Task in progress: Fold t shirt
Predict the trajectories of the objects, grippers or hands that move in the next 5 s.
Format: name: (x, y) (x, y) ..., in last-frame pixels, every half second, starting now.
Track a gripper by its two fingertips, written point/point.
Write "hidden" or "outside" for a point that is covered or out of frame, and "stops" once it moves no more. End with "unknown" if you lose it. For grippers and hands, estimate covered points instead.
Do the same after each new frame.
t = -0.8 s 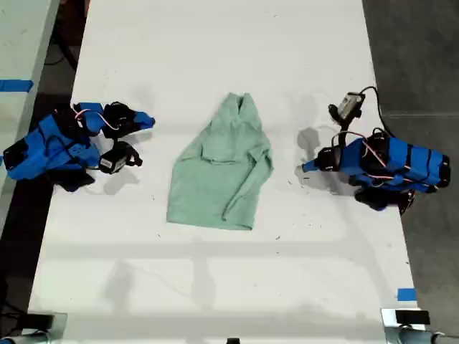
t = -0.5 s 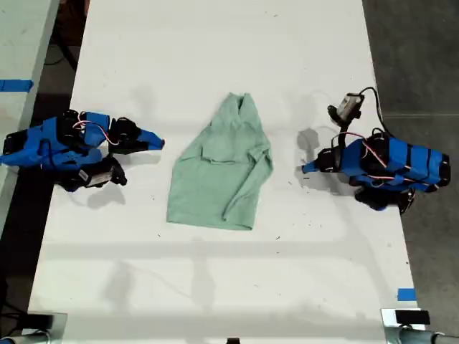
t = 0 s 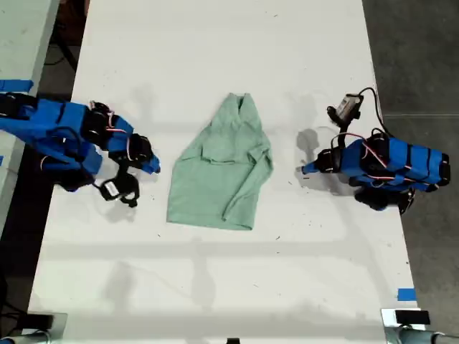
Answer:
robot's left gripper: (161, 172)/(164, 171) (176, 187)/(188, 189) (184, 188)/(184, 188) (204, 185)/(204, 185) (227, 192)/(227, 192) (230, 194)/(245, 199) (184, 147)/(186, 146) (164, 146)/(164, 146) (159, 139)/(159, 139) stops

